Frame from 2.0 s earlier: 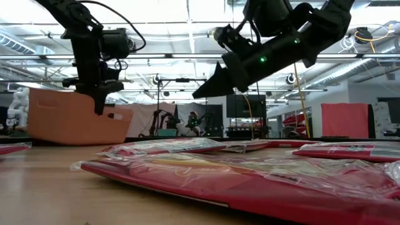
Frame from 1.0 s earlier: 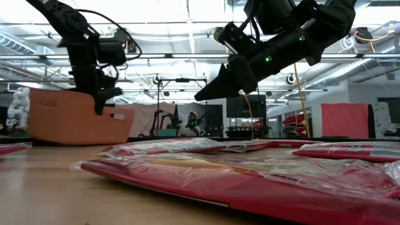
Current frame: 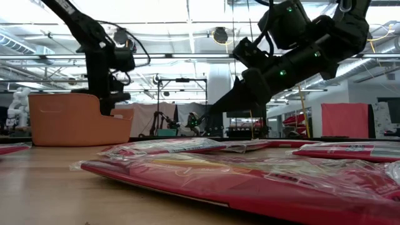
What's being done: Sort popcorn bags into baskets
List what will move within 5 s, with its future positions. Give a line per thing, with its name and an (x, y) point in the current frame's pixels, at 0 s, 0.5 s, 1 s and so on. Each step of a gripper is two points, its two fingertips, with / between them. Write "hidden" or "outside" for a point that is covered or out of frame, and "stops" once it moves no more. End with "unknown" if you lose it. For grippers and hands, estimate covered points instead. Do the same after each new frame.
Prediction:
robot's left gripper: (100, 122)/(105, 123) (93, 125)/(105, 128) (100, 125)/(109, 127) (95, 125)/(107, 127) (97, 132)/(107, 134) (96, 137)/(110, 139) (106, 134)/(106, 134) (89, 125)/(94, 126) (77, 129)/(90, 133) (82, 136)/(93, 138) (91, 138)/(95, 139)
robot's right gripper: (210, 111)/(213, 110) (207, 107)/(210, 104) (204, 100)/(209, 100) (204, 98)/(207, 97) (203, 97)/(207, 95) (203, 95)/(203, 95) stops

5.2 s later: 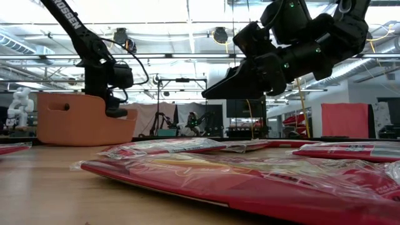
robot's left gripper: (96, 138)/(96, 138) (97, 122)/(98, 122) (90, 123)/(99, 125) (107, 118)/(118, 119) (106, 132)/(116, 133) (105, 133)/(114, 133) (113, 138)/(117, 138) (112, 132)/(112, 132) (106, 129)/(109, 129) (115, 109)/(122, 109) (132, 76)/(137, 74)
robot's right gripper: (206, 96)/(203, 96) (206, 96)/(203, 96) (205, 95)/(203, 97) (200, 92)/(204, 95) (198, 87)/(203, 91) (199, 85)/(202, 88) (199, 85)/(201, 87) (199, 85)/(201, 87) (199, 85)/(201, 87) (200, 88)/(203, 92) (168, 56)/(176, 61)

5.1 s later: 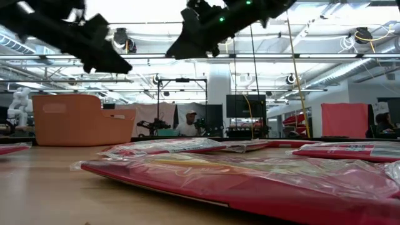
red popcorn bag: hidden hidden hidden hidden hidden hidden (183, 129) (181, 128) (179, 125) (183, 96) (193, 68)
robot's left gripper: (129, 72)/(132, 69) (116, 76)/(116, 73) (115, 79)/(116, 78) (115, 80)/(116, 78) (116, 78)/(117, 77) (122, 74)/(123, 72) (139, 87)/(143, 85) (161, 113)/(165, 124) (171, 123)/(172, 126) (178, 88)/(178, 90) (183, 54)/(183, 55)
robot's right gripper: (169, 52)/(176, 56) (162, 65)/(166, 68) (201, 114)/(202, 115) (186, 126)/(189, 121) (197, 142)/(198, 136) (194, 144)/(195, 144) (186, 114)/(186, 114) (185, 115)/(185, 115) (181, 113)/(181, 113) (203, 73)/(205, 73) (217, 66)/(218, 60)

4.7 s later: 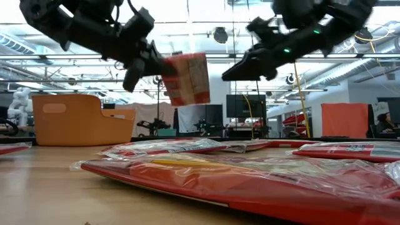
red popcorn bag: (186, 79) (198, 61) (200, 58) (205, 46) (211, 21) (213, 12) (213, 7) (214, 9) (198, 4) (173, 0) (163, 0)
robot's left gripper: (177, 69)/(177, 70) (184, 51)/(183, 53) (184, 41)/(185, 45) (176, 44)/(182, 46) (189, 28)/(191, 24) (186, 11)/(187, 7) outside (199, 1)/(199, 1) outside outside outside
robot's right gripper: (222, 76)/(223, 74) (206, 70)/(208, 64) (206, 63)/(206, 62) (214, 51)/(215, 51) (219, 17)/(219, 17) (219, 12)/(219, 12) (220, 5)/(220, 5) (220, 8)/(220, 9) (228, 8)/(230, 16) (240, 31)/(240, 40) (249, 25)/(248, 35)

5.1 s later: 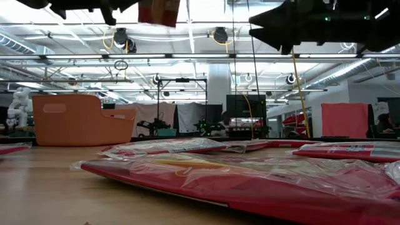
red popcorn bag: (162, 0) (164, 0) (166, 2) (167, 1) (169, 0) (164, 15) (161, 26) (161, 29) (161, 30) (158, 23) (154, 14)
robot's left gripper: outside outside outside outside/(147, 1) outside (141, 3)/outside (150, 22)/outside (158, 25)/(157, 14) (158, 30)/(157, 17) (160, 31)/(159, 21) (157, 23)/(157, 21)
robot's right gripper: (248, 18)/(248, 30) (226, 6)/(224, 29) outside/(180, 27) outside/(171, 13) (176, 1)/(176, 2) outside (175, 15)/(175, 16) (175, 20)/(175, 21) (176, 21)/(176, 22) (177, 22)/(177, 23) (176, 17)/(177, 28)

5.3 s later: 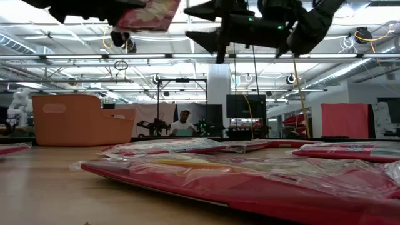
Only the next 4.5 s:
red popcorn bag: (152, 9) (132, 39) (114, 72) (99, 99) (95, 114) (94, 121) hidden hidden hidden hidden
robot's left gripper: (145, 9)/(145, 7) (128, 23)/(128, 22) (108, 71)/(108, 70) (99, 94)/(100, 94) (97, 113)/(100, 112) (100, 116)/(103, 115) (96, 98)/(105, 96) (131, 56)/(134, 52) (151, 36)/(151, 29) (155, 59)/(156, 52)
robot's right gripper: (184, 11)/(186, 33) (241, 28)/(237, 48) (276, 34)/(261, 55) (291, 22)/(269, 45) (287, 26)/(267, 48) (286, 26)/(267, 48) (280, 30)/(265, 52) (266, 44)/(262, 64) (241, 62)/(245, 76) (209, 124)/(214, 121)

